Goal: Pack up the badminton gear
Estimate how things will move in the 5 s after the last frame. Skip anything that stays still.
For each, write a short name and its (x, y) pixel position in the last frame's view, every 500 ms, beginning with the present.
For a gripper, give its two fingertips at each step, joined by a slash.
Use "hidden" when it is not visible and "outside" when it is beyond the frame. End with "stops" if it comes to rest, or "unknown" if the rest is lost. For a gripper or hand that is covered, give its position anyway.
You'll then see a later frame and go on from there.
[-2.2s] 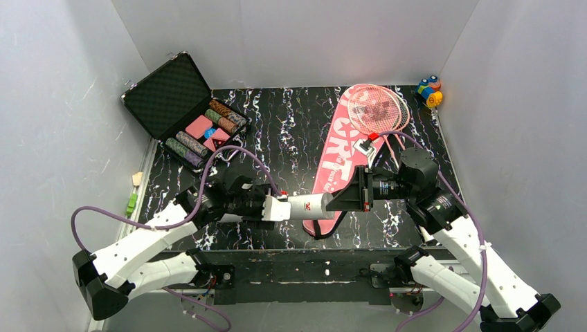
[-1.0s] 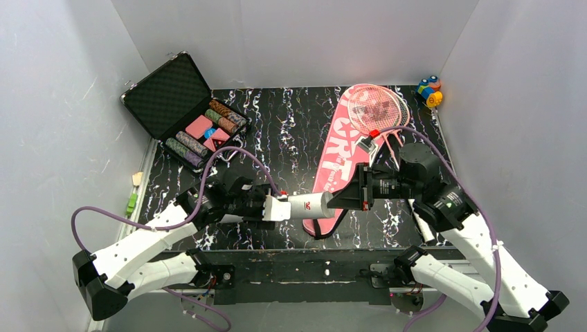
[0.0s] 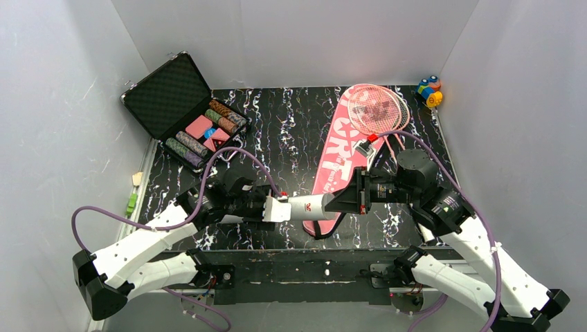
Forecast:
white shuttlecock tube: (274, 209) (274, 209) (274, 209) (274, 209) (274, 210) (274, 211) (274, 212) (273, 212) (272, 212) (273, 209) (263, 187)
robot's left gripper: (273, 203)/(271, 221) (273, 203)/(271, 221) (272, 202)/(270, 221) (273, 203)/(271, 221) (273, 203)/(271, 222) (273, 204)/(272, 222) (272, 205)/(271, 223) (272, 207)/(271, 225) (271, 207)/(270, 226) (269, 205)/(270, 223) (250, 165)/(259, 178)
robot's right gripper: (325, 207)/(325, 207) (323, 208)/(323, 208) (322, 206)/(323, 206) (325, 207)/(328, 204) (336, 206)/(336, 206) (332, 207)/(332, 207) (330, 209)/(330, 209) (326, 206)/(326, 206) (323, 203)/(323, 203) (323, 191)/(325, 190) (357, 169)/(377, 170)

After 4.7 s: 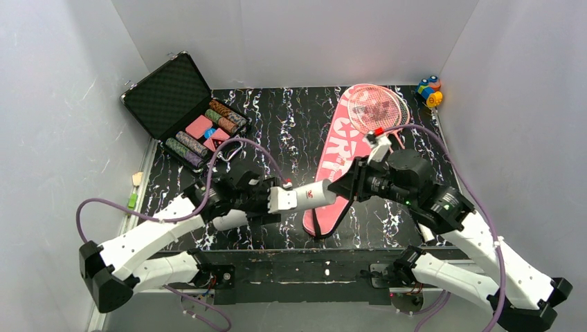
white shuttlecock tube: (273, 206) (254, 171) (247, 163) stops
pink racket bag: (347, 158) (347, 158) (347, 158) (347, 158) (347, 158) (347, 158) (345, 157) (340, 154) (334, 152) stops
robot's left gripper: (271, 199)/(272, 217) (248, 160)/(257, 171) (240, 160)/(255, 170) (245, 136)/(266, 147) (303, 141)/(321, 158) (345, 153)/(362, 169) (354, 163)/(366, 177) (355, 170)/(356, 171) (339, 163)/(339, 163) (334, 161)/(334, 161) (327, 159)/(327, 159)
robot's right gripper: (329, 186)/(334, 185) (359, 172)/(379, 173) (358, 183)/(380, 189) (376, 170)/(398, 183) (390, 153)/(409, 163) (402, 149)/(418, 163) (402, 147)/(417, 162) (396, 150)/(409, 163) (379, 156)/(393, 168) (349, 158)/(362, 173) (346, 158)/(351, 165)

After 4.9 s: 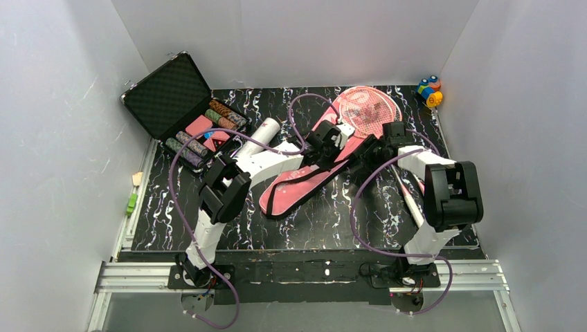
robot's left gripper: (330, 163)/(330, 163) (316, 147)/(328, 157) (329, 166)/(339, 180) (327, 173)/(335, 186) (328, 169)/(335, 182) (322, 166)/(329, 177) (324, 171)/(333, 184) (324, 173)/(328, 178) (326, 176)/(326, 176) (327, 166)/(327, 166) (321, 166)/(321, 166)
robot's right gripper: (346, 158)/(355, 171) (345, 147)/(347, 150) (343, 135)/(349, 144) (364, 127)/(372, 139) (362, 147)/(369, 159) (367, 143)/(374, 155) (366, 148)/(373, 160) (367, 149)/(372, 158) (366, 147)/(373, 159) (346, 159)/(353, 170) (332, 154)/(335, 158)

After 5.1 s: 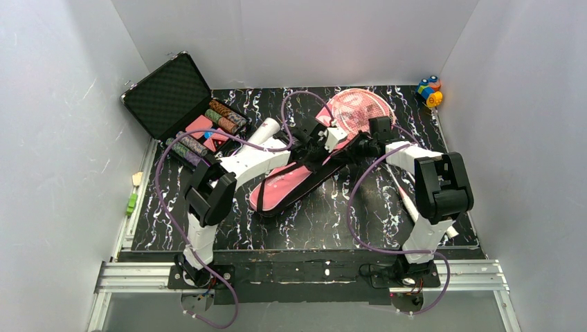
pink racket bag: (322, 152) (321, 152) (321, 152) (320, 152) (319, 153) (319, 153) (318, 153) (315, 152) (303, 147) (293, 143) (291, 138)
pink badminton racket: (384, 160) (385, 160) (385, 160) (384, 160) (384, 160) (382, 160) (382, 161) (384, 161) (388, 153) (392, 125) (381, 170)
pink badminton racket: (399, 159) (400, 159) (399, 159) (398, 159) (397, 159) (396, 160) (396, 160) (401, 161) (415, 166) (427, 168) (427, 168)
robot's left gripper: (320, 168)/(320, 168) (320, 163)/(333, 180) (314, 158)/(325, 177) (318, 164)/(318, 164) (315, 165)/(315, 165) (316, 166)/(316, 166) (315, 165)/(315, 165) (313, 156)/(313, 156) (311, 131)/(311, 131) (279, 117)/(279, 117) (286, 125)/(286, 125)
robot's right gripper: (333, 155)/(333, 156) (335, 153)/(335, 153) (336, 152)/(336, 152) (341, 149)/(345, 155) (375, 145)/(385, 149) (377, 160)/(387, 161) (381, 164)/(384, 164) (387, 160)/(387, 160) (392, 144)/(392, 144) (392, 128)/(393, 128) (374, 187)/(374, 188)

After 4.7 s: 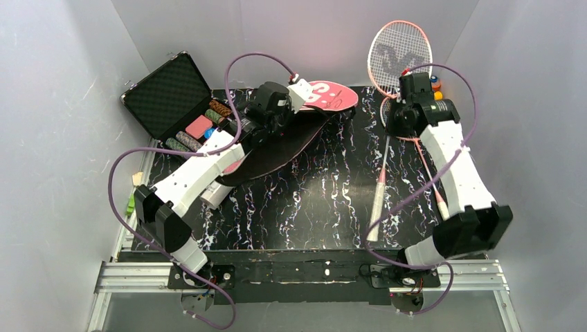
pink racket bag: (284, 134) (296, 142) (301, 141) (305, 146) (306, 153) (306, 159) stops
pink badminton racket: (388, 128) (375, 204) (360, 235) (345, 232) (338, 217) (332, 202) (331, 189) (331, 176) (329, 177) stops
robot's left gripper: (279, 117)/(279, 117) (293, 128)/(293, 128) (299, 132)/(299, 132) (303, 147)/(303, 147) (305, 162)/(305, 162) (308, 169)/(308, 169) (308, 167)/(308, 167) (309, 172)/(309, 172) (309, 176)/(309, 176) (310, 177)/(310, 177) (306, 174)/(306, 174)
robot's right gripper: (388, 133)/(388, 133) (370, 211)/(371, 211) (355, 242)/(355, 242) (340, 226)/(340, 226) (339, 207)/(339, 207) (330, 189)/(330, 189) (328, 176)/(329, 176) (330, 163)/(333, 164) (323, 158)/(337, 163) (396, 136)/(411, 147) (413, 155)/(429, 165)

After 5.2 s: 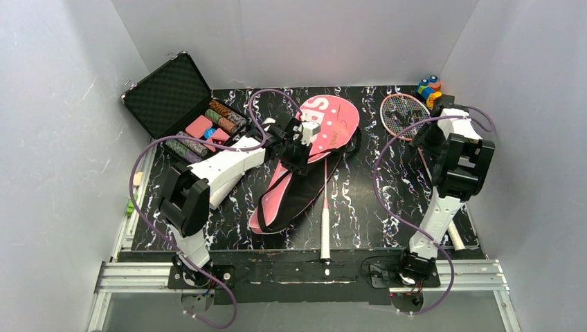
pink badminton racket: (427, 168) (427, 168) (427, 168) (427, 168) (427, 168) (427, 168) (419, 169) (394, 170) (376, 168) (370, 164) (358, 198)
robot's left gripper: (306, 173)/(306, 173) (302, 171)/(302, 171) (301, 168)/(301, 168) (300, 166)/(300, 166) (298, 166)/(298, 166) stops
robot's right gripper: (413, 156)/(429, 166) (409, 160)/(425, 170) (393, 160)/(409, 168) (414, 153)/(430, 162) (412, 156)/(427, 164) (415, 156)/(429, 165) (408, 163)/(420, 171) (382, 170)/(388, 172) (374, 167)/(374, 167) (371, 164)/(371, 164) (355, 209)/(355, 209)

